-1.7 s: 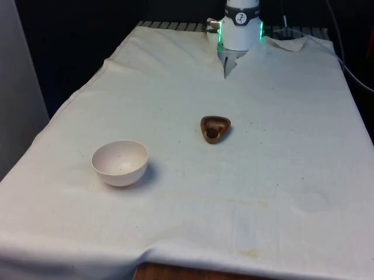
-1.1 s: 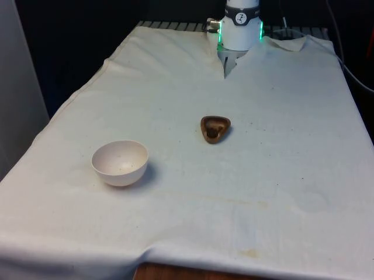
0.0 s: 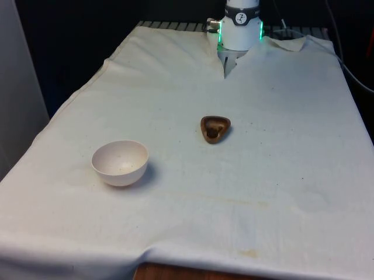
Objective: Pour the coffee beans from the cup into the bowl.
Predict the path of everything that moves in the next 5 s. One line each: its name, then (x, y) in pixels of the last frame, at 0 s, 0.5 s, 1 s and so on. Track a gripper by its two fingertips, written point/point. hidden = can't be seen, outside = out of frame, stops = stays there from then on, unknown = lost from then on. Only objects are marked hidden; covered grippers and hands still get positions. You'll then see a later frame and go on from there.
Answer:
black robot gripper: outside outside (217, 16)/(258, 16) (215, 22)/(255, 21) (212, 29)/(252, 28) (210, 36)/(249, 35) (209, 46)/(246, 44) (208, 56)/(244, 53) (206, 62)/(240, 57) (206, 66)/(238, 60) (207, 71)/(237, 64)

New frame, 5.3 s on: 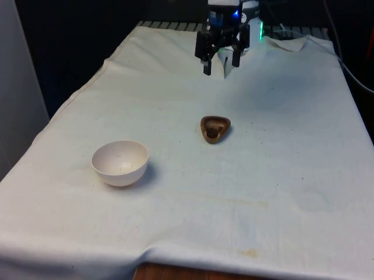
black robot gripper: (207, 73)/(236, 66) (209, 80)/(234, 71) (209, 89)/(232, 78) (210, 97)/(230, 84) (211, 100)/(226, 86) (212, 103)/(224, 89) (213, 109)/(222, 94) (212, 114)/(218, 99) (213, 118)/(217, 103) (213, 119)/(216, 107) (212, 120)/(214, 109)

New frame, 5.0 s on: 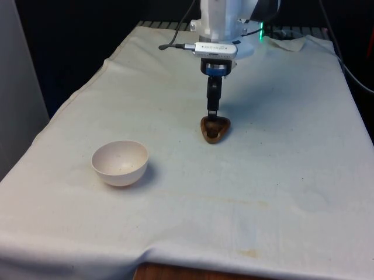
brown wooden cup: (215, 129) (215, 129) (214, 127) (211, 121) (205, 115) (196, 110) (185, 108) (174, 106) (163, 104) (151, 102) (147, 102)
coffee beans: (212, 133) (212, 133) (210, 131) (207, 125) (199, 119) (189, 115) (177, 112) (165, 109) (158, 107) hidden hidden
black robot gripper: (212, 120)/(214, 109) (212, 122)/(213, 114) (211, 121)/(212, 117) (209, 117)/(210, 113) (203, 111)/(205, 108) (194, 108)/(196, 104) (184, 105)/(186, 102) (175, 103)/(177, 100) (165, 101)/(168, 98) (154, 99)/(158, 97) (151, 99)/(155, 97)

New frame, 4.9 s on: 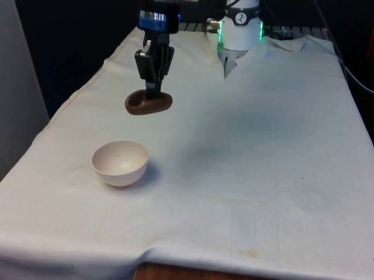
brown wooden cup: (148, 102) (142, 100) (137, 98) (131, 95) (129, 93) (128, 94) (128, 95) (130, 96) (131, 97) (135, 103) (139, 107)
black robot gripper: (152, 99)/(155, 97) (148, 97)/(152, 96) (144, 95)/(149, 93) (141, 92)/(147, 90) (141, 91)/(147, 90) (142, 91)/(149, 90) (144, 92)/(150, 91) (146, 93)/(153, 92) (148, 94)/(156, 94) (153, 99)/(162, 99) (157, 103)/(167, 102)

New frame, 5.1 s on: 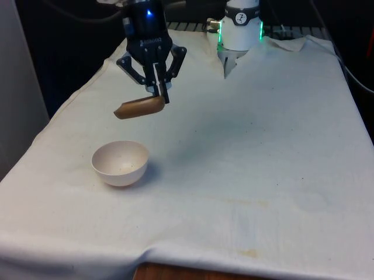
brown wooden cup: (140, 107) (139, 107) (137, 106) (134, 106) (130, 106) (131, 106) (132, 106) (133, 106) (134, 106) (134, 114) (126, 114)
black robot gripper: (158, 103)/(167, 102) (157, 101)/(167, 101) (155, 100)/(165, 100) (152, 100)/(161, 100) (148, 100)/(158, 100) (149, 100)/(158, 100) (149, 100)/(158, 99) (149, 99)/(158, 99) (150, 100)/(158, 99) (148, 107)/(156, 106) (138, 108)/(147, 107)

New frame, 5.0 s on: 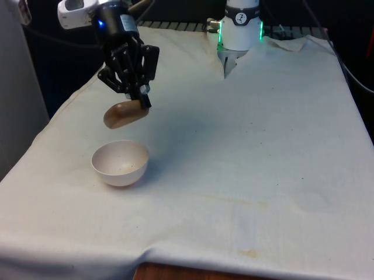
brown wooden cup: (126, 114) (121, 112) (116, 110) (119, 108) (122, 107) (122, 108) (119, 107) (117, 104) (115, 100) (110, 96) (108, 92)
black robot gripper: (138, 108)/(147, 107) (133, 106)/(141, 104) (127, 103)/(134, 102) (129, 100)/(137, 98) (131, 97)/(138, 96) (129, 97)/(136, 95) (126, 95)/(132, 93) (122, 91)/(128, 88) (119, 85)/(125, 82) (114, 81)/(119, 77) (112, 75)/(117, 71)

